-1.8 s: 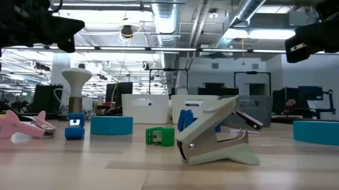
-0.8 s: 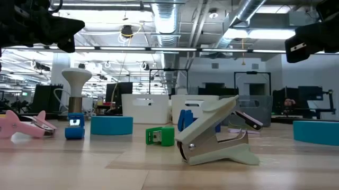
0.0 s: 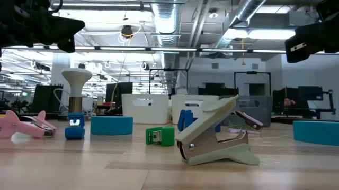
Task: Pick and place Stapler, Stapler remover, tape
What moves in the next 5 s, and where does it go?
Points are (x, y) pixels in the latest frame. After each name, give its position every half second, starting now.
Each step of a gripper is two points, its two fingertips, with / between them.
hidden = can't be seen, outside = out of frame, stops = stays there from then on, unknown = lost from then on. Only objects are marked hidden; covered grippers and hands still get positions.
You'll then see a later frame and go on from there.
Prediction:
robot's left gripper: (84, 24)/(84, 24) (84, 23)/(84, 23) (84, 22)/(84, 22) (84, 22)/(84, 22) (85, 20)/(85, 20) (105, 34)/(105, 34) (109, 37)/(109, 37) stops
robot's right gripper: (297, 32)/(297, 32) (297, 32)/(297, 32) (297, 28)/(297, 28) (297, 25)/(297, 25) (272, 33)/(272, 33) (253, 42)/(253, 42) (255, 62)/(255, 62) (253, 87)/(253, 89) (253, 116)/(255, 118) (251, 127)/(253, 127) (248, 121)/(248, 121)

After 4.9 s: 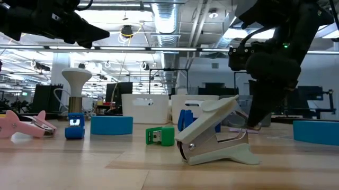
lilac staple remover: (245, 123) (245, 116) (244, 108) (244, 101) (241, 107) (241, 110) (241, 114) stops
robot's right gripper: (250, 126)/(251, 126) (240, 75)/(240, 75) (243, 80)/(244, 80) (244, 101)/(245, 101) (243, 110)/(243, 109) (242, 112)/(243, 111) (240, 107)/(243, 106) (244, 71)/(245, 73) (273, 57)/(271, 62) (312, 92)/(307, 95) (310, 124)/(305, 124)

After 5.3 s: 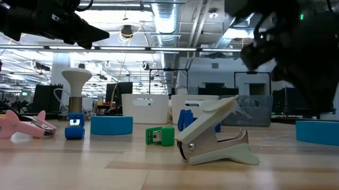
teal tape roll: (322, 132) (322, 133) (322, 132) (323, 128) (245, 75) (202, 73) (192, 90) (194, 106) hidden hidden hidden
robot's right gripper: (321, 113)/(315, 114) (319, 118)/(313, 119) (325, 135)/(317, 134) (320, 136)/(318, 136) (237, 82)/(237, 82) (195, 68)/(196, 68) (194, 99)/(195, 99) (197, 107)/(198, 106) (193, 106)/(197, 103) (191, 82)/(193, 82) (194, 71)/(191, 74)

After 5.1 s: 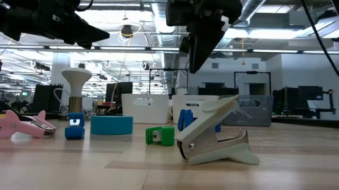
blue mini stapler: (185, 121) (185, 121) (185, 121) (184, 121) (177, 123) (167, 128) (167, 128) (165, 118) (148, 125) stops
robot's right gripper: (196, 69)/(192, 73) (176, 64)/(178, 69) (190, 83)/(197, 88) (181, 84)/(196, 92) (178, 107)/(190, 112) (168, 102)/(179, 109) (172, 102)/(169, 108) (183, 134)/(169, 130) (173, 126)/(162, 120) (161, 115)/(152, 112) (154, 111)/(145, 109)

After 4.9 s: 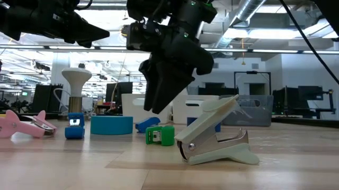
blue mini stapler: (148, 125) (148, 125) (148, 125) (147, 125) (149, 103) (147, 79) (149, 85) (151, 97) (152, 104) hidden hidden
robot's right gripper: (154, 112)/(146, 110) (153, 115)/(146, 113) (156, 126)/(150, 125) (149, 131)/(146, 130) (149, 105)/(147, 105) (143, 75)/(143, 75) (152, 86)/(153, 86) (154, 101)/(155, 101) (153, 108)/(154, 108) (149, 106)/(152, 106) (153, 103)/(155, 103)

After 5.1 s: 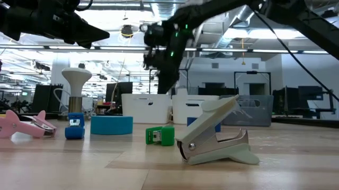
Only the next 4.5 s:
robot's left gripper: (109, 36)/(109, 36) (109, 38)/(109, 38) (109, 40)/(109, 40) (102, 37)/(102, 37) (47, 28)/(47, 28) (30, 72)/(30, 72) (15, 99)/outside (20, 113)/outside (17, 127)/outside (8, 132)/outside
robot's right gripper: (158, 97)/(159, 97) (162, 66)/(162, 66) (193, 61)/(193, 61) (213, 65)/(213, 65) (214, 65)/(214, 65) (213, 67)/(213, 67) (214, 68)/(214, 68) (214, 68)/(214, 68) stops

